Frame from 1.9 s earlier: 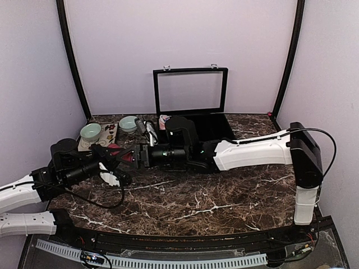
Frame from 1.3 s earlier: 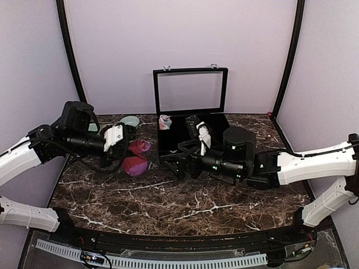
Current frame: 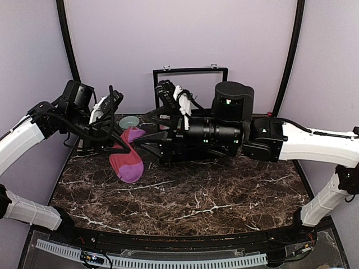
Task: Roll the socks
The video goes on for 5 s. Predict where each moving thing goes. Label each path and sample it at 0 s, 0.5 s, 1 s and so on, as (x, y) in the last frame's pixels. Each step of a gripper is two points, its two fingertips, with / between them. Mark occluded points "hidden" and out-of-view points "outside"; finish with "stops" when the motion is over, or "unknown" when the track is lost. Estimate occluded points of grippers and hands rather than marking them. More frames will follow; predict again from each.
red and purple sock: (127, 156) (122, 157) (122, 156) (125, 154) (129, 152) (129, 143) (130, 135) (131, 123) (131, 119) (131, 151) (122, 157)
robot's left gripper: (132, 147)/(129, 149) (124, 152)/(121, 153) (125, 155)/(121, 156) (124, 156)/(120, 157) (134, 143)/(134, 145) (132, 142)/(132, 145) (129, 134)/(130, 140) (127, 120)/(131, 135) (127, 116)/(129, 121) (136, 150)/(134, 155) (129, 157)/(124, 161)
robot's right gripper: (135, 142)/(145, 117) (121, 159)/(121, 140) (127, 151)/(126, 135) (123, 141)/(123, 138) (134, 132)/(134, 130) (133, 129)/(134, 129) (132, 126)/(134, 126) (132, 120)/(133, 120) (130, 115)/(133, 116) (140, 147)/(153, 126) (135, 153)/(135, 124)

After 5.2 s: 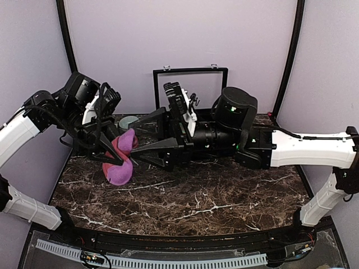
red and purple sock: (119, 157) (117, 156) (122, 149) (127, 139) (124, 139) (126, 141) (131, 141) (130, 137) (127, 130) (125, 124) (125, 128)
robot's left gripper: (127, 158)/(122, 161) (125, 157)/(119, 160) (132, 151)/(125, 159) (134, 137)/(133, 148) (127, 136)/(126, 153) (123, 128)/(125, 143) (118, 130)/(118, 150) (123, 131)/(123, 150) (124, 130)/(124, 150) (122, 121)/(123, 126) (129, 138)/(129, 143)
robot's right gripper: (131, 153)/(129, 128) (116, 152)/(115, 141) (117, 143)/(117, 139) (121, 132)/(122, 130) (119, 133)/(121, 130) (120, 128)/(122, 126) (136, 135)/(138, 133) (128, 133)/(130, 130) (117, 132)/(119, 130) (117, 119)/(120, 117) (121, 138)/(137, 120)

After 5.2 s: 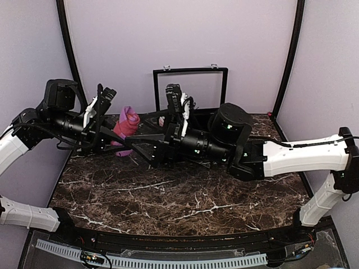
red and purple sock: (125, 131) (120, 137) (117, 135) (120, 129) (122, 131) (122, 132) (128, 128) (144, 122) (160, 116) (168, 117) (168, 125)
robot's left gripper: (132, 141)/(130, 145) (125, 152)/(120, 154) (124, 152)/(119, 155) (130, 139)/(129, 141) (129, 138)/(129, 142) (131, 142)/(130, 145) (130, 140)/(129, 144) (131, 125)/(130, 147) (103, 123)/(113, 133) (100, 133)/(110, 141) (100, 134)/(111, 141)
robot's right gripper: (125, 141)/(138, 118) (121, 131)/(126, 108) (112, 131)/(112, 127) (114, 121)/(115, 120) (115, 131)/(120, 122) (116, 137)/(121, 126) (117, 133)/(121, 127) (126, 132)/(127, 130) (168, 116)/(169, 115) (168, 115)/(169, 114) (168, 125)/(168, 125)

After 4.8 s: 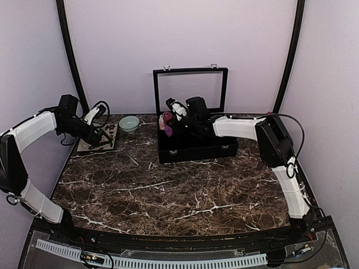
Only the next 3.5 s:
red and purple sock: (168, 123) (166, 129) (167, 129) (169, 132) stops
robot's left gripper: (101, 134)/(111, 141) (101, 134)/(111, 141) (100, 133)/(111, 140) (99, 131)/(110, 138) (94, 128)/(109, 135) (92, 143)/(108, 147) (88, 143)/(105, 148) (87, 141)/(104, 145)
robot's right gripper: (167, 123)/(168, 122) (166, 130)/(166, 129) (162, 137)/(168, 132) (160, 134)/(173, 123) (189, 116)/(208, 109) (260, 136)/(281, 136) (278, 135)/(299, 140) (274, 141)/(293, 143)

